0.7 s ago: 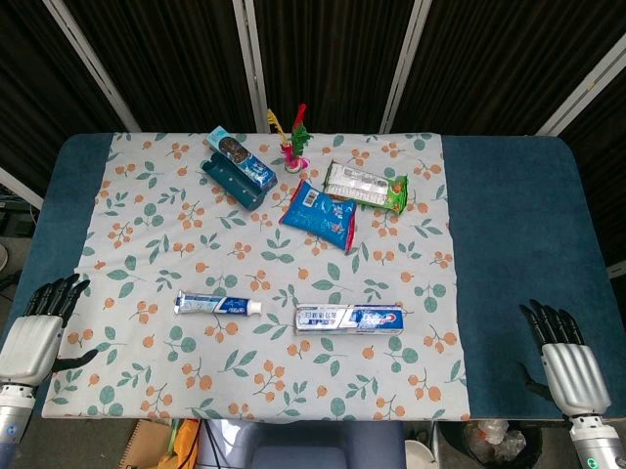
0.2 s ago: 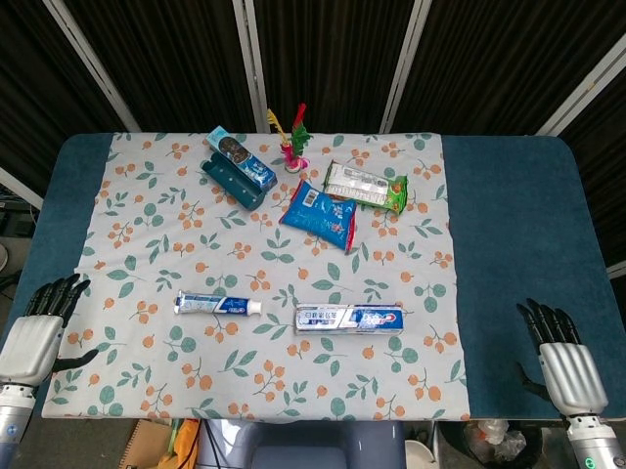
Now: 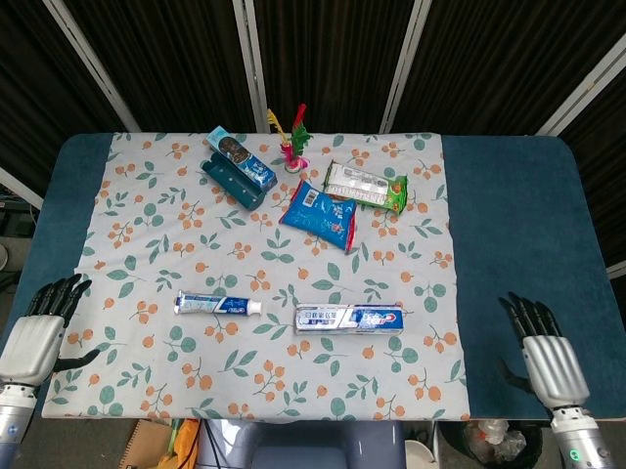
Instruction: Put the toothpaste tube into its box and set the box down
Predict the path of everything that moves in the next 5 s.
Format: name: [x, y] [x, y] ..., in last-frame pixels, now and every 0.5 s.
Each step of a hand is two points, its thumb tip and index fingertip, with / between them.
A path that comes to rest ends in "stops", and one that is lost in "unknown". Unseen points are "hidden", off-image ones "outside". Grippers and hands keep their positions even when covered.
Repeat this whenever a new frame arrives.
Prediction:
blue and white toothpaste tube: [217, 305] [217, 305] [217, 305] [217, 305] [217, 305] [217, 305] [217, 305] [217, 305] [220, 301] [229, 285] [257, 232]
blue and white toothpaste box: [349, 319] [349, 319] [349, 319] [349, 319] [349, 332] [371, 323] [398, 313] [412, 310] [417, 307] [419, 303] [404, 301]
left robot hand: [99, 351]/[91, 281] [100, 352]/[92, 282] [101, 353]/[94, 282] [103, 354]/[96, 283] [104, 354]/[98, 284] [103, 352]/[101, 284] [148, 333]/[155, 281] [188, 319]/[199, 282] [198, 314]/[209, 285] [202, 297]/[215, 274] [221, 235]/[241, 212]
right robot hand: [500, 359]/[500, 298] [413, 335]/[407, 278] [353, 341]/[342, 288] [337, 342]/[325, 292] [331, 344]/[325, 308] [349, 332]/[347, 298] [374, 322]/[373, 288] [387, 316]/[388, 282] [392, 313]/[393, 280] [395, 310]/[397, 277] [381, 308]/[384, 273]

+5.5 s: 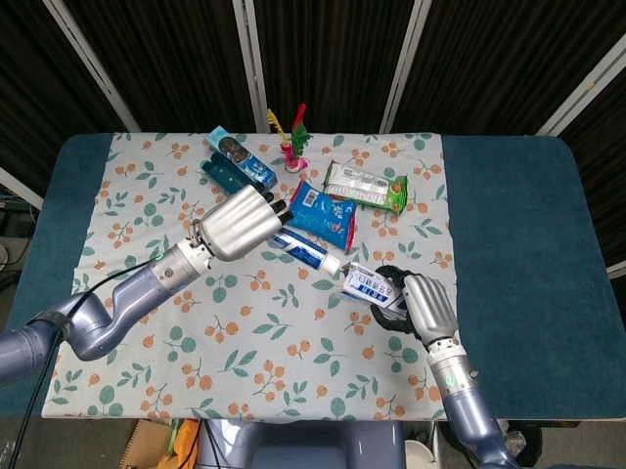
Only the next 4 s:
blue and white toothpaste tube: [295, 245] [312, 254] [364, 259] hidden hidden hidden hidden hidden hidden
blue and white toothpaste box: [396, 298] [399, 297] [408, 286] [424, 274] [441, 263] [471, 263] [428, 308] [390, 331] [379, 332]
left robot hand: [264, 237]/[291, 216] [286, 246]/[312, 228] [334, 245]/[360, 228] [359, 233]/[388, 212] [377, 217]/[410, 193] [247, 244]/[273, 215] [135, 316]/[141, 269] [107, 345]/[102, 289] [105, 345]/[98, 286]
right robot hand: [373, 306]/[377, 271] [377, 305]/[381, 269] [385, 293]/[396, 257] [408, 277]/[426, 246] [433, 260]/[460, 235] [461, 260]/[491, 238] [413, 310]/[425, 277] [378, 339]/[380, 300] [379, 343]/[379, 286]

